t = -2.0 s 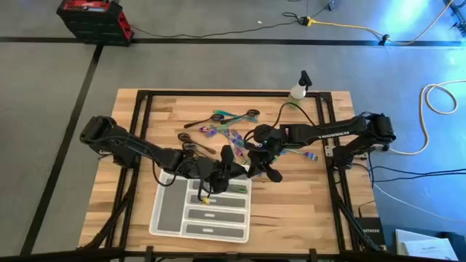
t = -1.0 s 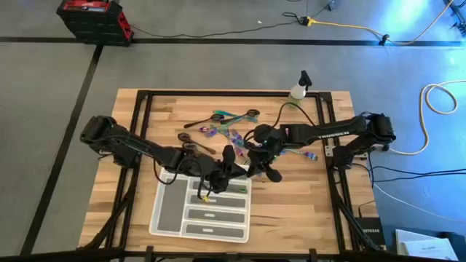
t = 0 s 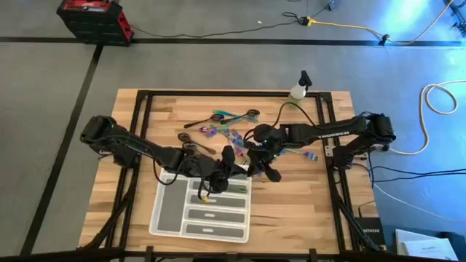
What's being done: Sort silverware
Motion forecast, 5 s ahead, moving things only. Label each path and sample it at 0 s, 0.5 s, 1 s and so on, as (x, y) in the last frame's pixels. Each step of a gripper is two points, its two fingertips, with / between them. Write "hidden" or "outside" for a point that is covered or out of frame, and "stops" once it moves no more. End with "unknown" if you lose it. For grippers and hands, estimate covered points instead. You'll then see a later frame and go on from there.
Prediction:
iridescent spoon: (255, 175) (252, 175) (240, 178) (237, 176) (234, 175) (232, 175) (232, 178) (232, 182) (232, 186) stops
left gripper: (247, 172)/(246, 171) (244, 173)/(243, 172) (234, 173)/(233, 172) (228, 173)/(228, 172) (223, 173)/(222, 171) (218, 175)/(218, 172) (218, 177)/(218, 175) (219, 181)/(218, 179) (220, 185)/(219, 183) stops
right gripper: (247, 174)/(250, 177) (246, 172)/(252, 182) (249, 156)/(256, 167) stops

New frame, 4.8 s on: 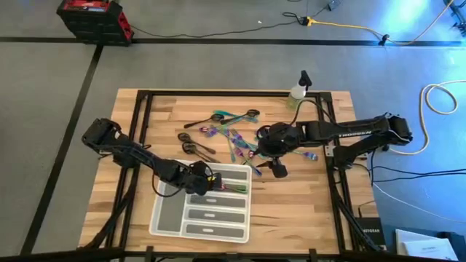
left gripper: (220, 186)/(219, 184) (220, 186)/(219, 184) (220, 186)/(219, 184) (220, 186)/(219, 184) (220, 186)/(219, 184) (219, 186)/(219, 184) (219, 186)/(219, 182) (218, 186)/(218, 180) (217, 186)/(218, 180) (217, 185)/(217, 178) (214, 181)/(215, 171)

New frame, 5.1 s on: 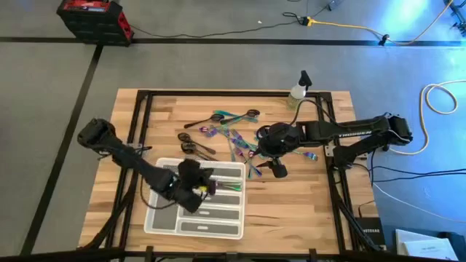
left gripper: (214, 180)/(214, 170) (210, 179)/(216, 170) (216, 177)/(223, 168) (213, 174)/(215, 170) (207, 175)/(207, 172) (206, 175)/(206, 173) (206, 175)/(206, 173) (206, 175)/(206, 173) (206, 175)/(206, 173) (208, 172)/(208, 170) (209, 169)/(209, 167)
right gripper: (249, 156)/(256, 167) (249, 156)/(256, 167) (249, 156)/(256, 167) (245, 151)/(248, 163) (242, 154)/(245, 165) (242, 146)/(242, 156) (245, 143)/(244, 152) (245, 145)/(245, 148) (245, 143)/(245, 146) (243, 145)/(243, 147) (242, 146)/(242, 149)

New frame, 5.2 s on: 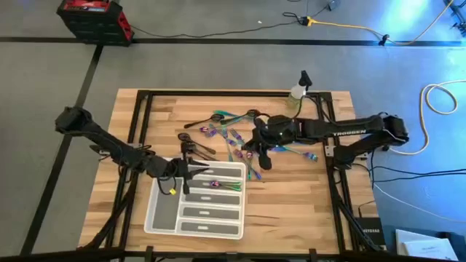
iridescent fork: (258, 147) (257, 147) (256, 148) (256, 148) (256, 148) (256, 148) (256, 147) (256, 147) (253, 141) (236, 137) (221, 160)
left gripper: (210, 168)/(210, 166) (224, 169)/(223, 161) (237, 170)/(237, 155) (242, 165)/(241, 151) (245, 159)/(242, 146) (246, 154)/(243, 143) (246, 150)/(243, 144) (245, 147)/(243, 144) (242, 138)/(240, 135) (222, 131)/(220, 129) (206, 150)/(205, 148)
right gripper: (242, 147)/(242, 149) (241, 147)/(241, 149) (240, 147)/(240, 149) (240, 147)/(240, 149) (240, 147)/(240, 149) (240, 147)/(240, 149) (240, 146)/(240, 149) (240, 146)/(240, 149) (249, 132)/(249, 145) (265, 127)/(263, 141) (265, 130)/(264, 143)

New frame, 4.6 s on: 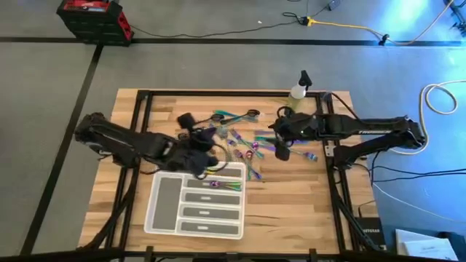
iridescent fork: (232, 136) (218, 166) (204, 195) (199, 211) (194, 220) (196, 217) (199, 211) (199, 208) (202, 213) (210, 216) (214, 219)
left gripper: (217, 130)/(216, 128) (204, 155)/(203, 153) (190, 180)/(190, 178) (188, 193)/(187, 191) (185, 200)/(185, 198) (184, 198)/(183, 196) (184, 195)/(183, 192) (186, 194)/(185, 192) (192, 198)/(191, 196) (200, 201)/(199, 199) (202, 208)/(201, 206)
right gripper: (268, 127)/(267, 140) (264, 130)/(263, 143) (261, 134)/(260, 146) stops

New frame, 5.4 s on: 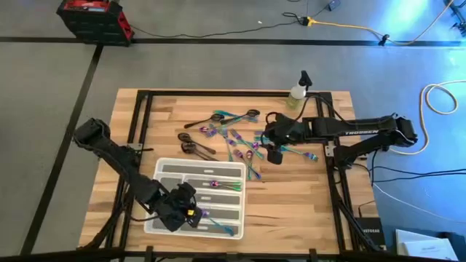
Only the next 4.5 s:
left gripper: (203, 213)/(202, 211) (199, 222)/(199, 220) (200, 228)/(200, 226) (200, 228)/(200, 226) (200, 228)/(200, 226) (200, 229)/(200, 225) (199, 229)/(200, 225) (198, 230)/(200, 224) (201, 228)/(203, 221) (206, 225)/(209, 217)

